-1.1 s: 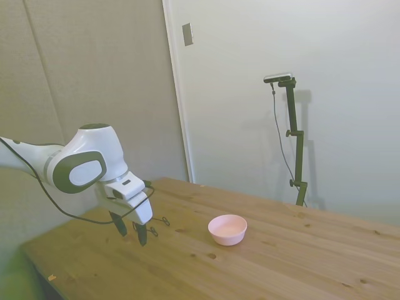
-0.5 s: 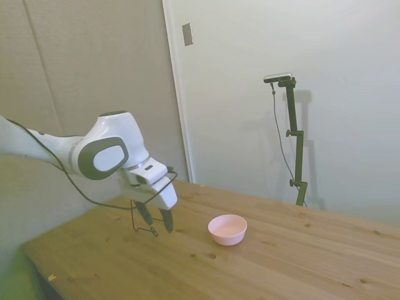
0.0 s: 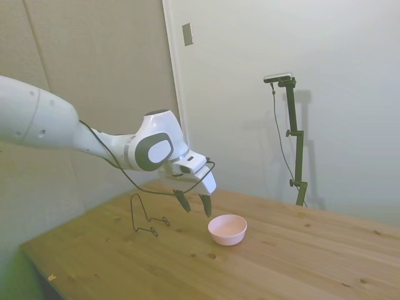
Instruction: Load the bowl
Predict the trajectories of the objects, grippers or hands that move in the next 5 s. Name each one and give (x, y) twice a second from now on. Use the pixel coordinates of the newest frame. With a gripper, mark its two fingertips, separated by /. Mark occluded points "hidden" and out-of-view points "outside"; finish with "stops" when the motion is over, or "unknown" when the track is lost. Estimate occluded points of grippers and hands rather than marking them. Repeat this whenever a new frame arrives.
pink bowl: (227, 229) (227, 229) (227, 229) (227, 229) (210, 221) (180, 208) (160, 201) (154, 205) (150, 207) (147, 208) (147, 206)
gripper: (208, 214)/(190, 210) (223, 226)/(205, 222) (226, 233)/(209, 228) (222, 232)/(211, 228) (218, 230)/(214, 229) (199, 213)/(199, 213) (149, 194)/(149, 194) (142, 195)/(142, 195) (136, 194)/(136, 194) stops

